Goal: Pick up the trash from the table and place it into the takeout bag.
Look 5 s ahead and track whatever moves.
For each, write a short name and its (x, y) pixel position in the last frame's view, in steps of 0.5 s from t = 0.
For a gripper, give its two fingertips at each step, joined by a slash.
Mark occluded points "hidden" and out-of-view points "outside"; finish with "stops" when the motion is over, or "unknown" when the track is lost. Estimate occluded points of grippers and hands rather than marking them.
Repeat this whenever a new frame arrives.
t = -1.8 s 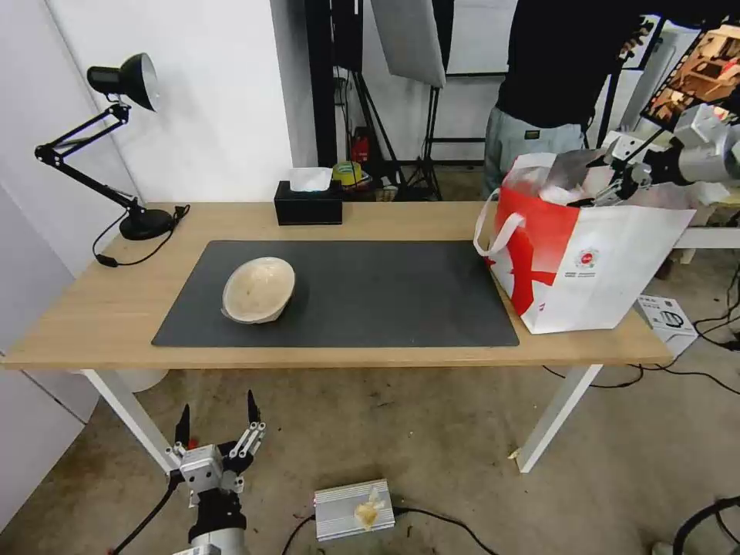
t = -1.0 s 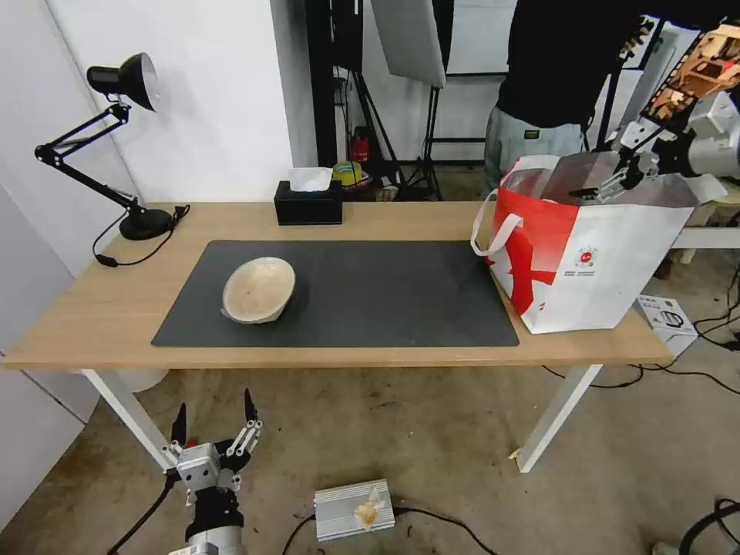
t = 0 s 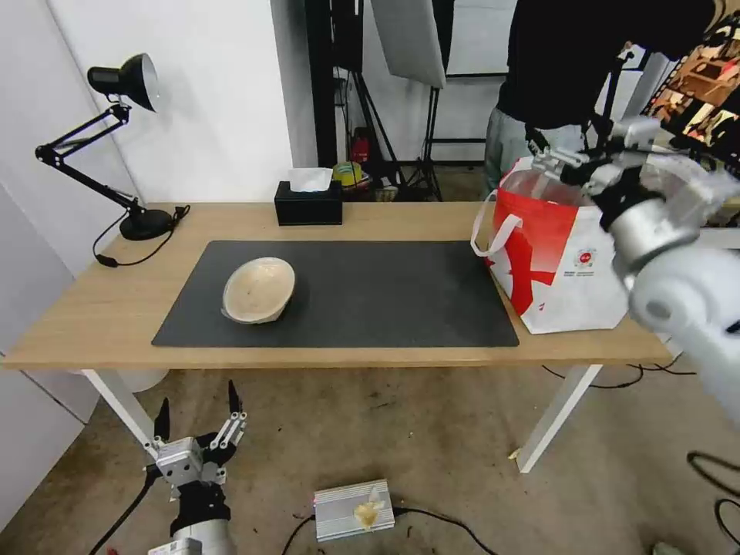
robot's left gripper: (166, 404)/(232, 384) (158, 400)/(226, 378) (157, 398)/(225, 376) (158, 398)/(225, 376) (160, 396)/(228, 375) (154, 393)/(222, 372) (151, 389)/(219, 368) (172, 360)/(222, 333) (183, 358)/(215, 320) (201, 355)/(229, 315) (204, 346)/(235, 307)
robot's right gripper: (591, 113)/(528, 125) (589, 205)/(524, 201) (574, 309)/(506, 306) (573, 337)/(503, 335) (565, 348)/(495, 347) (546, 365)/(479, 365) stops

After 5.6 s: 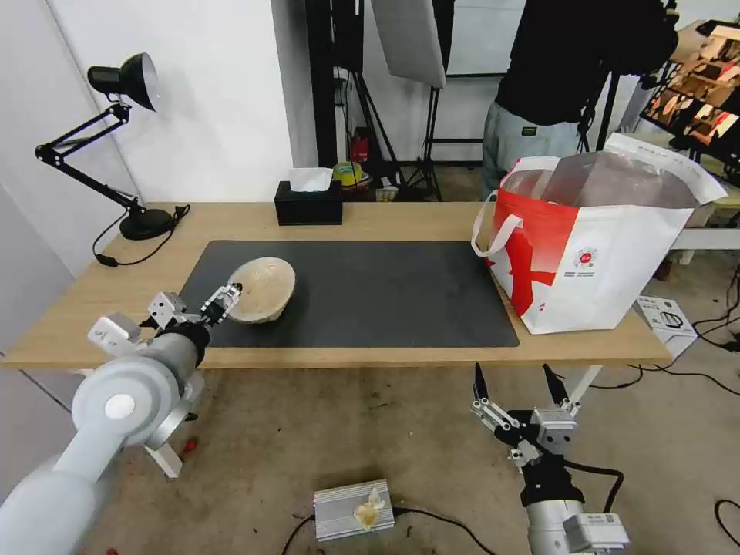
beige disposable bowl: (258, 290) (258, 290) (258, 290) (258, 290) (259, 290) (260, 289) (269, 286) (284, 270) (329, 203) (390, 140) (472, 117)
robot's left gripper: (210, 321)/(241, 284) (218, 328)/(248, 291) (230, 336)/(260, 299) (248, 328)/(277, 293) (254, 323)/(283, 288) (253, 319)/(274, 293) (258, 310)/(262, 304) (257, 285)/(258, 285) (292, 220)/(293, 220) (367, 150)/(367, 150) (447, 133)/(448, 133)

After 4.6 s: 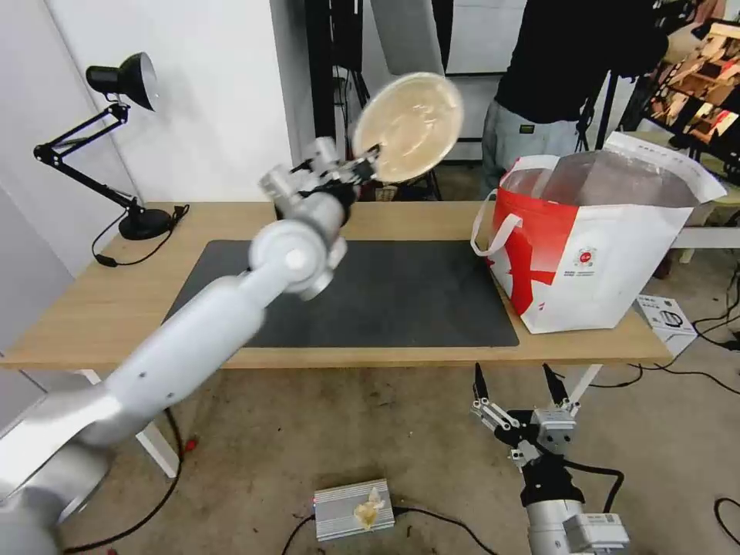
beige disposable bowl: (407, 128) (488, 114) (535, 121) (543, 144) (550, 166) (560, 185) stops
robot's left gripper: (385, 144)/(385, 143) (460, 127)/(461, 127) (498, 129)/(499, 129) (522, 151)/(522, 152) (532, 167)/(532, 167) (525, 167)/(532, 171) (517, 132)/(551, 147) (499, 98)/(551, 120) (404, 69)/(461, 91) (272, 127)/(329, 141) (212, 205)/(273, 216)

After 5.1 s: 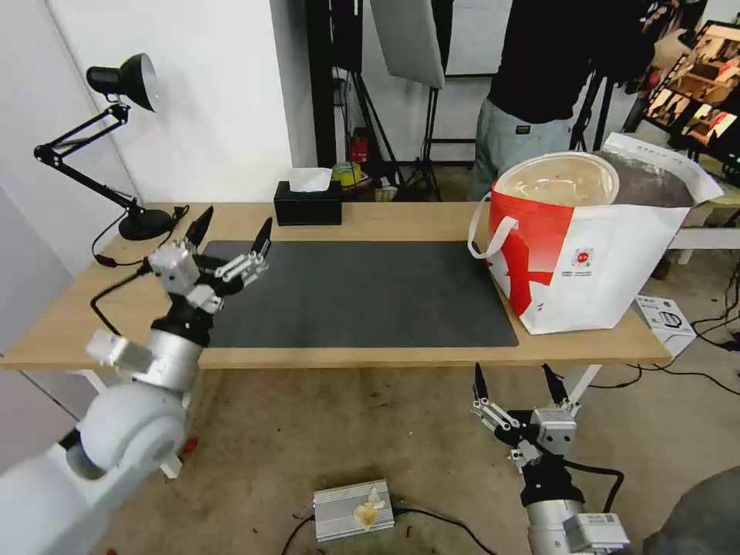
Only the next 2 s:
robot's left gripper: (209, 213)/(270, 224) (201, 293)/(265, 299) (215, 352)/(278, 353) (212, 372)/(275, 370) (211, 371)/(273, 368)

